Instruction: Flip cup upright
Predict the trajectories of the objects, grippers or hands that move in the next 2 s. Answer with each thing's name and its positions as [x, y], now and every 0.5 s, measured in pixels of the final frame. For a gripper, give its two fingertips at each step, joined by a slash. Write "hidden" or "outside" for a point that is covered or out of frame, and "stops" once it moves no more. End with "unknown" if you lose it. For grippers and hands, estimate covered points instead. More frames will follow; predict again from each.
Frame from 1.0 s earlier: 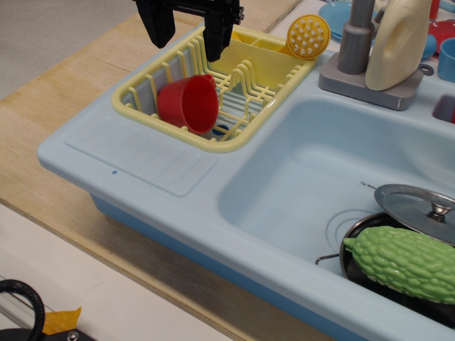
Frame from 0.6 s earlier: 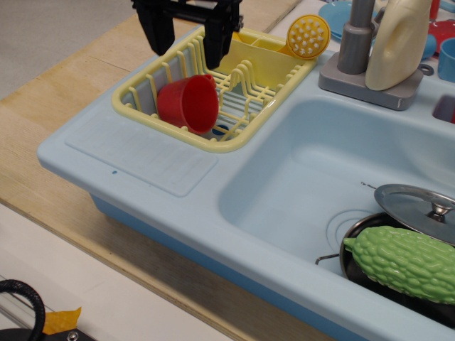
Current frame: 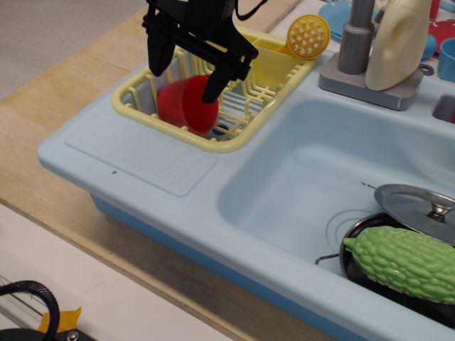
red plastic cup: [188, 104] [191, 104] [193, 105] [214, 96] [201, 104]
black robot gripper: [156, 75]/[208, 102] [161, 84]/[197, 102] [166, 92]/[186, 102] [179, 89]/[195, 91] [166, 96]/[183, 97]

